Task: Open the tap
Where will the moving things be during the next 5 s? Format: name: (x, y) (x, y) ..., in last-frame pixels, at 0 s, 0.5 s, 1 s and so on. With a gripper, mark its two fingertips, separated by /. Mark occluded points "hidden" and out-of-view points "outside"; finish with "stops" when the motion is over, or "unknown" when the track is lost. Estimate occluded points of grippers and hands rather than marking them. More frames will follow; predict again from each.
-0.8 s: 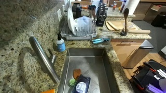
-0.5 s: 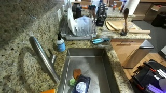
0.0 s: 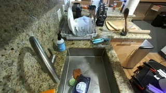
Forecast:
gripper: outside/(163, 28) (150, 43)/(150, 48) (136, 55)/(138, 63) (120, 59)/(121, 69) (105, 59)/(105, 71) (94, 47)/(93, 57) (86, 45)/(83, 55) (82, 41)/(79, 50) (72, 65)/(70, 76) (67, 49)/(62, 58) (65, 48)/(59, 56)

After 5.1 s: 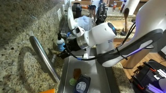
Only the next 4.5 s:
gripper: (63, 47)/(58, 56) (59, 45)/(53, 54) (58, 45)/(51, 53) (57, 48)/(51, 56) (56, 46)/(49, 54) (55, 46)/(49, 53) (56, 43)/(50, 50) (55, 41)/(49, 49) (61, 33)/(55, 41) (59, 34)/(53, 42)

